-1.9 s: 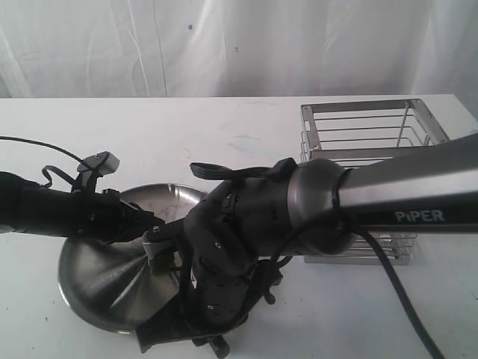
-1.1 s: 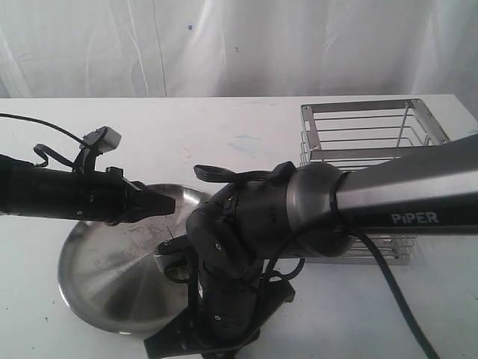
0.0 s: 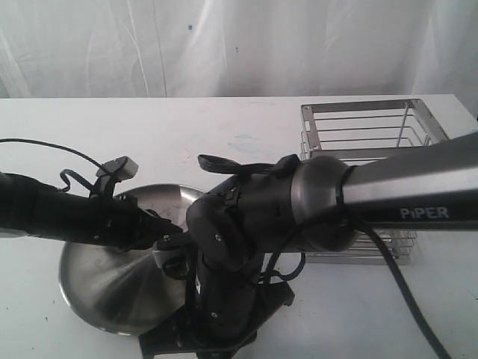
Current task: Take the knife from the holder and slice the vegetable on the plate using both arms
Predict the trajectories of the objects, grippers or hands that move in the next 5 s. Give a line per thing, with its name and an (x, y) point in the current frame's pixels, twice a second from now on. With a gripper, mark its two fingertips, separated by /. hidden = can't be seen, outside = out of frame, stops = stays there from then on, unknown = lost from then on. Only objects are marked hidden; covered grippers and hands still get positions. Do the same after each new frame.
black knife: (195, 301) (199, 313) (200, 313) (200, 314) (200, 316) (201, 325) (197, 309) (187, 294) (183, 311) (183, 315) (183, 317)
robot's left gripper: (183, 242)/(185, 241) (183, 251)/(185, 251) (183, 245)/(185, 244) (183, 248)/(184, 248) (178, 253)/(180, 253) (180, 247)/(182, 246) (161, 188)/(163, 188) (118, 207)/(120, 207) (115, 212)/(117, 212) (115, 212)/(117, 212) (134, 213)/(136, 213)
robot's right gripper: outside outside outside outside outside outside outside outside/(202, 355) outside outside outside

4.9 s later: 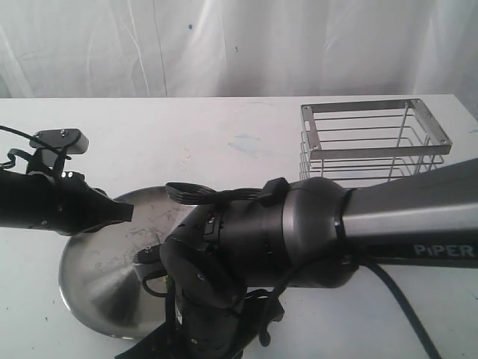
round steel plate: (151, 263) (151, 263) (151, 263) (151, 263) (151, 263) (151, 263) (151, 265) (150, 268) (150, 268) (150, 274) (150, 274)
robot's left gripper: (127, 214)/(129, 213) (150, 224)/(152, 224) (173, 220)/(175, 220) (176, 244)/(178, 244) (183, 258)/(185, 257) (185, 259)/(186, 258) (187, 254)/(188, 254) (187, 243)/(188, 243) (181, 259)/(183, 258) (179, 263)/(181, 263) (159, 185)/(161, 184)

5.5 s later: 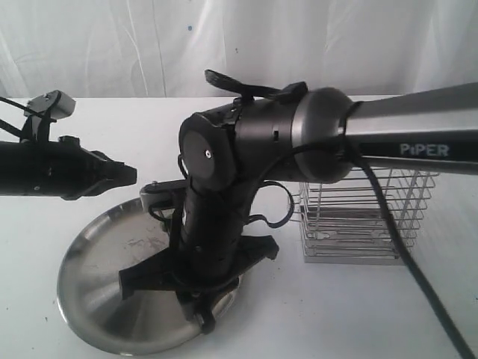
black knife: (185, 266) (167, 284) (166, 282) (166, 280) (169, 280) (170, 283) (171, 287) (175, 297) (177, 300) (180, 292) (184, 286)
robot's left gripper: (138, 176)/(140, 176) (156, 210)/(158, 209) (163, 228)/(165, 227) (160, 232)/(162, 231) (160, 218)/(162, 217) (149, 231)/(151, 230) (153, 224)/(155, 223) (154, 239)/(155, 238) (152, 241)/(154, 240) (145, 201)/(147, 201) (130, 195)/(132, 194)
robot's right gripper: (185, 319)/(201, 314) (165, 336)/(181, 332) (163, 333)/(179, 328) (166, 330)/(181, 326) (171, 330)/(186, 325) (172, 332)/(187, 327) (172, 332)/(187, 327) (178, 345)/(193, 339) outside/(199, 357) (186, 351)/(201, 346) (185, 346)/(201, 340)

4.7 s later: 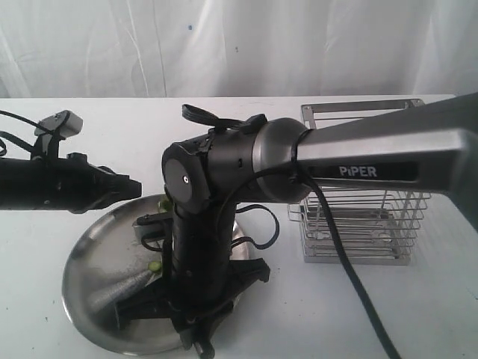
black knife: (181, 288) (185, 284) (155, 261) (117, 233) (99, 264) (107, 264) stops
cucumber end piece: (166, 205) hidden hidden hidden hidden hidden hidden (181, 212) stops
robot's left gripper: (143, 190)/(145, 189) (118, 202)/(120, 201) (95, 200)/(97, 199) (68, 174)/(71, 173) (54, 187)/(56, 186) (53, 187)/(56, 186) (54, 187)/(56, 186) (61, 187)/(64, 186) (62, 245)/(65, 243) (70, 244)/(72, 243) (70, 244)/(73, 243)
robot's right gripper: (185, 347)/(201, 341) (186, 343)/(201, 338) (206, 274)/(221, 269) (104, 272)/(120, 274) (86, 304)/(100, 305) (91, 306)/(114, 308) (102, 258)/(140, 260) (233, 52)/(243, 56) outside outside outside

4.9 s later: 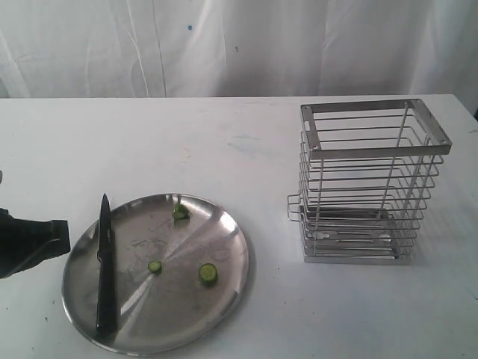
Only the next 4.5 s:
robot's left gripper: (70, 244)/(73, 243) (71, 244)/(73, 243) (71, 244)/(73, 243) (70, 244)/(73, 243) (9, 150)/(12, 150) outside outside outside outside outside

